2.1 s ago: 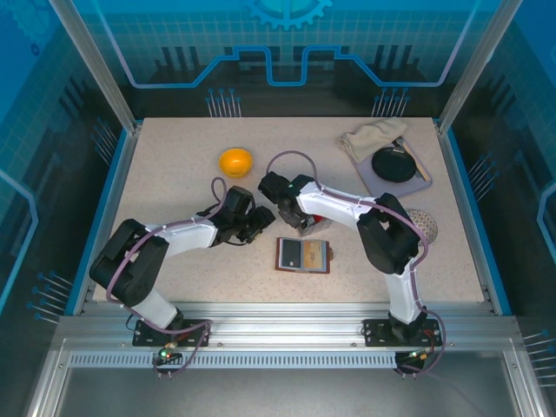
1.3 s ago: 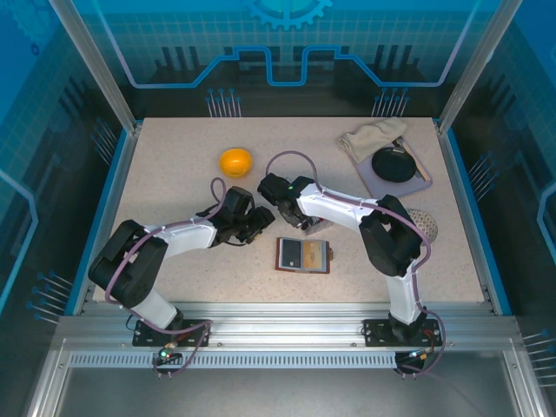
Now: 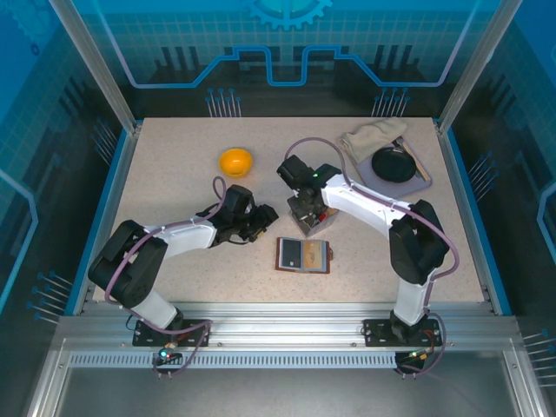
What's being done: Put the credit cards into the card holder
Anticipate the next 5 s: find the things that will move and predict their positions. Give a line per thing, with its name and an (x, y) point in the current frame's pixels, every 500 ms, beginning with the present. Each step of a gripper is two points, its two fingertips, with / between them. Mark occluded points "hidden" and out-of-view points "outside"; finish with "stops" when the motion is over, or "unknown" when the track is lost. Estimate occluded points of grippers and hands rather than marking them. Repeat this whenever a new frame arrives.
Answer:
black credit card: (303, 213) (306, 203) (306, 192) (304, 189) (303, 189) (303, 186) (318, 225) (330, 260) stops
robot's left gripper: (265, 229)/(276, 219) (275, 214)/(284, 202) (289, 203)/(295, 191) (295, 193)/(298, 187) (296, 186)/(296, 185) (296, 184)/(296, 183) (272, 227)/(285, 219) (266, 262)/(283, 257) (270, 263)/(282, 260) (274, 263)/(280, 262) (275, 264)/(279, 262)
robot's right gripper: (308, 208)/(308, 208) (312, 202)/(312, 202) (314, 188)/(314, 188) (311, 185)/(311, 185) (314, 187)/(314, 187) (310, 187)/(310, 187) (322, 226)/(322, 226) (334, 258)/(334, 258) stops

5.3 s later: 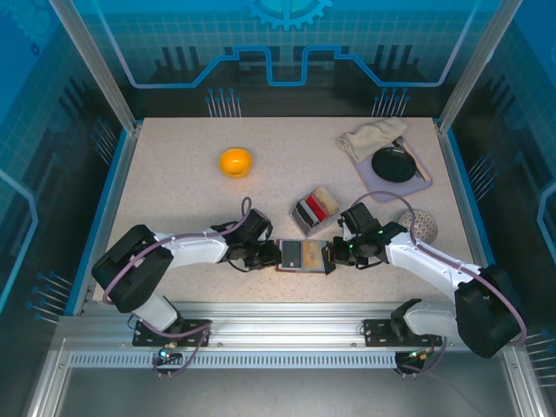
black credit card: (328, 259) (330, 257) (331, 256) (330, 256) (329, 256) (327, 252) (309, 252) stops
robot's right gripper: (333, 258)/(333, 258) (329, 253)/(329, 253) (335, 257)/(335, 257) (336, 254)/(336, 254) (333, 256)/(333, 256) (330, 251)/(330, 251) (314, 252)/(314, 252) stops

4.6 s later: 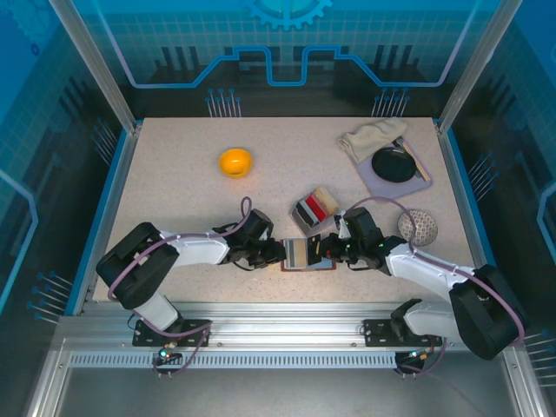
black credit card: (314, 249) (312, 251) (313, 249) (311, 251) (310, 250) (309, 250) (308, 251) (306, 252) stops
robot's right gripper: (319, 250)/(319, 250) (316, 251)/(316, 251) (317, 249)/(317, 249) (315, 251)/(315, 251) (315, 248)/(315, 248) (312, 249)/(312, 249) (313, 252)/(313, 252) (310, 252)/(310, 252) (307, 252)/(307, 252) stops

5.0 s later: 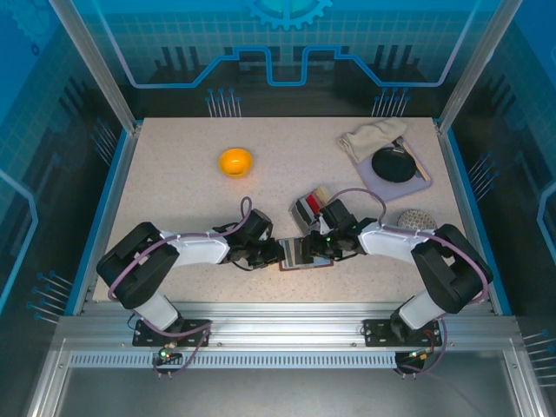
black credit card: (303, 250) (299, 251) (295, 251) stops
robot's left gripper: (278, 261)/(283, 259) (278, 261)/(282, 259) (278, 260)/(282, 259) (278, 260)/(282, 259) (277, 260)/(282, 259) (275, 260)/(281, 258) (274, 227)/(286, 222) (281, 214)/(290, 208) (274, 216)/(282, 210) (269, 223)/(277, 217) (269, 222)/(277, 216)
robot's right gripper: (304, 251)/(312, 252) (302, 249)/(306, 249) (297, 252)/(305, 252) (299, 247)/(308, 247) (295, 249)/(300, 249) (295, 244)/(306, 243) (326, 187)/(349, 189) (308, 195)/(319, 193) (298, 208)/(310, 203) (302, 210)/(310, 205) (305, 207)/(310, 204)

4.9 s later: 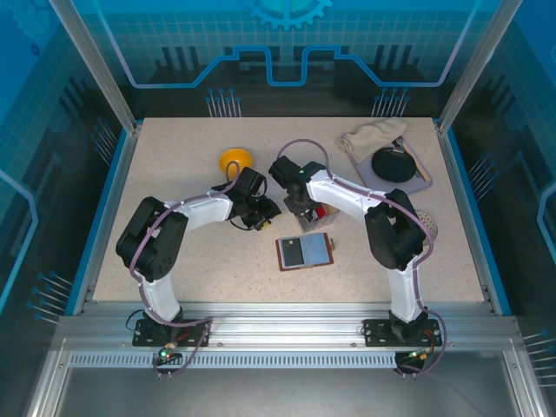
black credit card: (305, 213) (307, 208) (309, 204) (316, 189) (306, 182) (304, 185) (297, 207) (299, 245) (298, 246) (300, 248) (304, 248)
robot's left gripper: (269, 222)/(277, 216) (269, 222)/(277, 216) (270, 219)/(278, 213) (289, 198)/(297, 187) (300, 185)/(303, 178) (301, 183)/(301, 183) (289, 207)/(289, 207) (295, 245)/(295, 245) stops
robot's right gripper: (305, 208)/(310, 204) (306, 203)/(309, 202) (310, 198)/(310, 198) (321, 178)/(321, 178) (312, 178)/(313, 178) (314, 180)/(315, 181) (320, 206)/(325, 208) (322, 239)/(341, 239) (323, 244)/(335, 244) stops

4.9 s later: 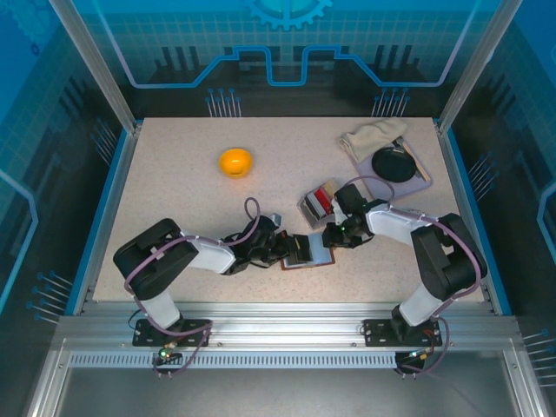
black credit card: (303, 248) (307, 248) (311, 248) stops
robot's left gripper: (297, 247)/(298, 247) (299, 247)/(300, 247) (305, 249)/(306, 248) (309, 248)/(311, 246) (303, 251)/(305, 249) (306, 250)/(309, 249) (302, 252)/(306, 249) (305, 252)/(308, 250) (297, 254)/(304, 251) (290, 238)/(299, 234) (292, 205)/(302, 197)
robot's right gripper: (326, 245)/(333, 245) (326, 244)/(333, 245) (326, 244)/(333, 245) (326, 244)/(333, 245) (327, 244)/(333, 245) (328, 245)/(331, 246) (327, 245)/(330, 246) (327, 246)/(330, 246) (327, 247)/(330, 248) (334, 226)/(346, 229) (331, 184)/(349, 189)

